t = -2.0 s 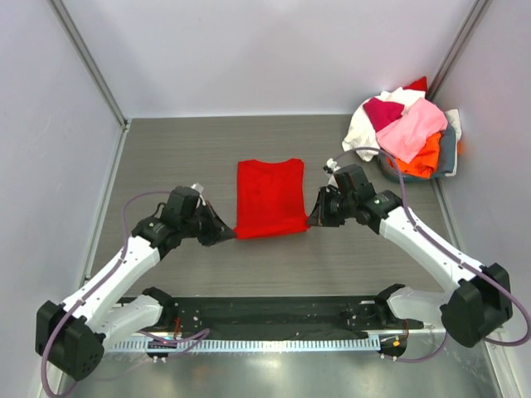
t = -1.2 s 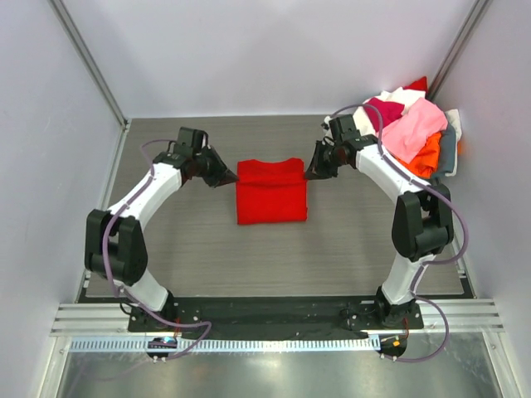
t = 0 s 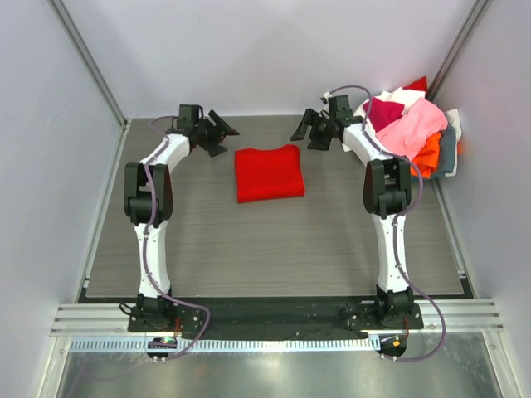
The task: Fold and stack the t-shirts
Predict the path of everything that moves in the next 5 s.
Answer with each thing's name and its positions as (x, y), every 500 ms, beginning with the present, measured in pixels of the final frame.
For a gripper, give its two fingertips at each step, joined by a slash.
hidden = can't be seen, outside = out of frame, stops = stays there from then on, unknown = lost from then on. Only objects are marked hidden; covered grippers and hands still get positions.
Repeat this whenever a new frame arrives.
robot's left gripper: (229, 148)/(239, 133) (236, 159)/(244, 151) (236, 160)/(243, 153) (236, 158)/(241, 154) (234, 158)/(236, 157) (230, 157)/(232, 155) (218, 156)/(225, 150) (259, 180)/(262, 177) (254, 185)/(256, 183) (251, 181)/(257, 175) (250, 174)/(255, 168)
robot's right gripper: (291, 141)/(306, 148) (293, 156)/(302, 160) (293, 154)/(296, 156) (289, 149)/(298, 153) (298, 160)/(307, 164) (291, 166)/(301, 170) (285, 165)/(289, 165) (271, 179)/(271, 179) (291, 172)/(291, 172) (294, 174)/(294, 174) (271, 167)/(271, 167)

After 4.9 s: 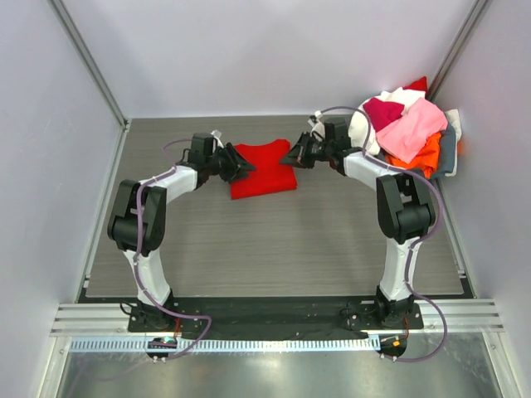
red t-shirt: (261, 169) (261, 169) (261, 169) (262, 170) (263, 170) (247, 173) (220, 179) (192, 185) stops
robot's left gripper: (250, 174)/(255, 168) (249, 182)/(253, 176) (243, 184)/(248, 177) (229, 185)/(236, 178) (222, 186)/(229, 179) (214, 180)/(222, 173) (192, 177)/(201, 170) (181, 185)/(191, 178) (192, 197)/(200, 191) (202, 198)/(207, 194) (203, 212)/(207, 208)
robot's right gripper: (279, 163)/(279, 163) (270, 181)/(270, 181) (282, 180)/(282, 181) (294, 164)/(301, 169) (298, 165)/(310, 171) (286, 167)/(299, 171) (271, 168)/(283, 172) (204, 197)/(217, 199) (245, 190)/(252, 193) (225, 180)/(225, 180) (217, 181)/(217, 181)

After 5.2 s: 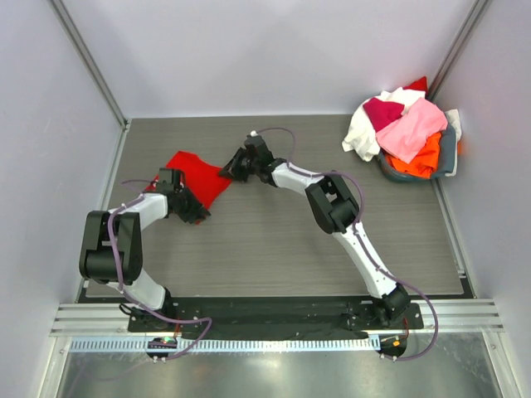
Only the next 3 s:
red t-shirt: (191, 185) (192, 185) (191, 184) (189, 184) (171, 185) (166, 186) (166, 186)
robot's left gripper: (205, 217)/(209, 213) (210, 194)/(214, 191) (230, 190)/(233, 190) (230, 185)/(233, 184) (204, 168)/(208, 166) (218, 188)/(233, 184) (199, 213)/(225, 211)
robot's right gripper: (219, 175)/(220, 175) (234, 163)/(239, 165) (280, 171)/(284, 173) (295, 193)/(299, 195) (305, 204)/(310, 206) (335, 209)/(358, 216) (344, 213)/(369, 221)

